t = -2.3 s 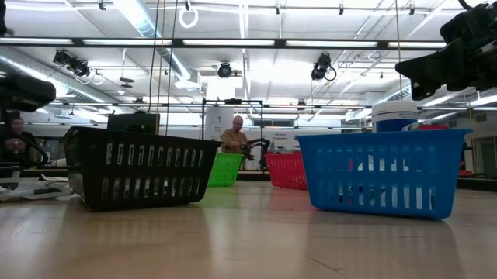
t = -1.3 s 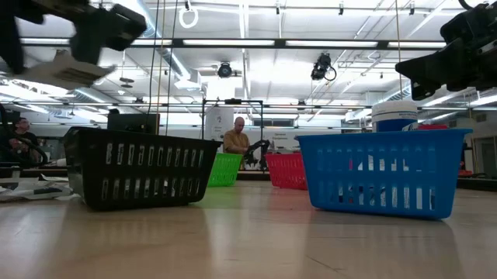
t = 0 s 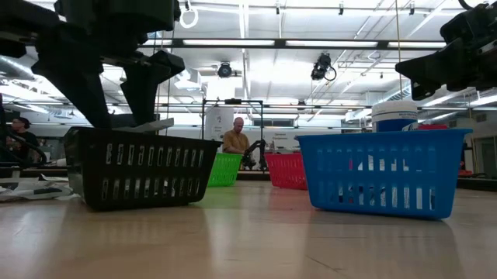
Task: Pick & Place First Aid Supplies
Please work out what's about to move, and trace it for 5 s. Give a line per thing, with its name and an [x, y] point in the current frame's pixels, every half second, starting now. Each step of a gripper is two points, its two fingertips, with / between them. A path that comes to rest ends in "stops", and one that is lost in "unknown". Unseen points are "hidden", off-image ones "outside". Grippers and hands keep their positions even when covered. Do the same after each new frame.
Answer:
robot's left gripper: [147, 131]/[106, 132] [150, 131]/[97, 131] [109, 103]/[35, 91] [62, 94]/outside [36, 130]/outside [1, 165]/outside outside [14, 162]/outside outside outside outside

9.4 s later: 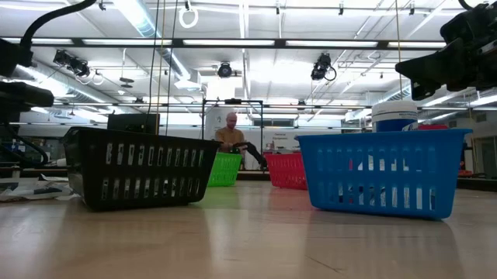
robot's left gripper: outside outside outside outside outside outside outside outside outside [4, 121]/outside [119, 105]/[72, 97]

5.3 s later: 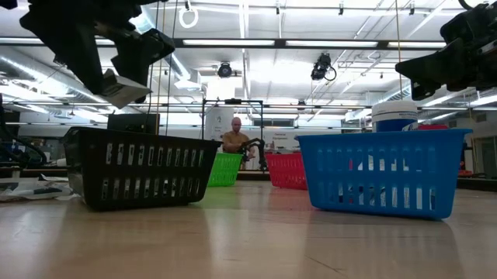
robot's left gripper: [139, 101]/[97, 91] [147, 101]/[92, 87] [138, 89]/[78, 71] [85, 88]/outside outside outside outside outside outside outside outside

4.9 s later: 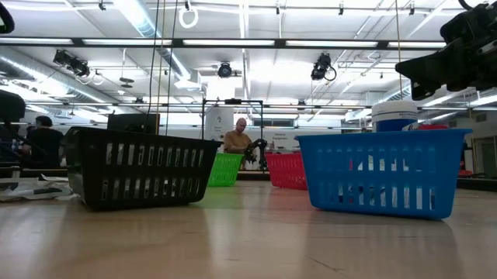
flat white packet: hidden hidden hidden hidden hidden [70, 63] [92, 80] [113, 96] [130, 109] hidden hidden
robot's left gripper: outside outside outside outside outside [99, 59]/[44, 68] [147, 67]/[103, 75] [147, 91]/[103, 98] [153, 108]/[107, 115] stops

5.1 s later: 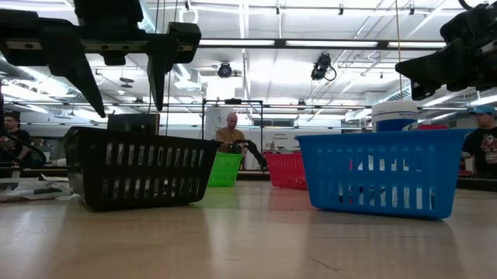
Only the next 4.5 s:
robot's left gripper: [158, 107]/[103, 114] [155, 88]/[91, 96] [126, 30]/[41, 23] [78, 13]/outside [99, 57]/[32, 44] [81, 93]/[27, 85] [68, 132]/[5, 126] [72, 146]/[14, 140] [59, 164]/[4, 163] [55, 164]/[3, 163]

